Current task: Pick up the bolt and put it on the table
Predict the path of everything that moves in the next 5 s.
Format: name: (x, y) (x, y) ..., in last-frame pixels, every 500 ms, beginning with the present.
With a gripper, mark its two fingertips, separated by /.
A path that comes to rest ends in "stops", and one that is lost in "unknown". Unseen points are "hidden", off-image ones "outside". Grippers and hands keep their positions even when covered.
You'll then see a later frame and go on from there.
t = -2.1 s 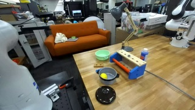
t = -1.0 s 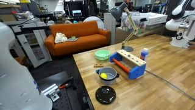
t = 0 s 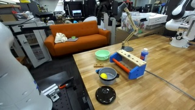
gripper: (110, 26)/(100, 25) (111, 25)/(100, 25) (112, 25)/(102, 25) (116, 28)/(108, 27) (117, 27)/(108, 26) (124, 31)/(116, 28) (131, 38)/(123, 36) (132, 38)/(123, 36) (133, 48)/(125, 45) (133, 54)/(126, 50) (133, 56)/(126, 52)

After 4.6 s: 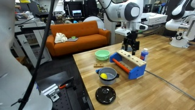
gray bolt: (129, 57) (129, 57) (129, 57) (130, 56) (131, 54) (133, 51) (129, 42) (119, 40) (112, 48) (111, 58) (111, 60)
gripper: (133, 55)/(126, 51) (133, 57)/(125, 53) (132, 58)/(125, 54) (130, 57)/(127, 55) (130, 57)/(128, 56) (134, 49)/(132, 48) (131, 40)/(129, 39) (118, 37)/(116, 36) (111, 45)/(109, 44) (111, 57)/(109, 57) (111, 57)/(109, 58)

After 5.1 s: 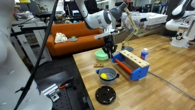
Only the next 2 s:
gray bolt: (112, 61) (113, 63) (112, 65) (110, 63) (110, 63)
gripper: (112, 58)/(110, 58) (114, 58)/(110, 59) (119, 55)/(110, 56) (123, 45)/(113, 46) (122, 43)/(112, 43)

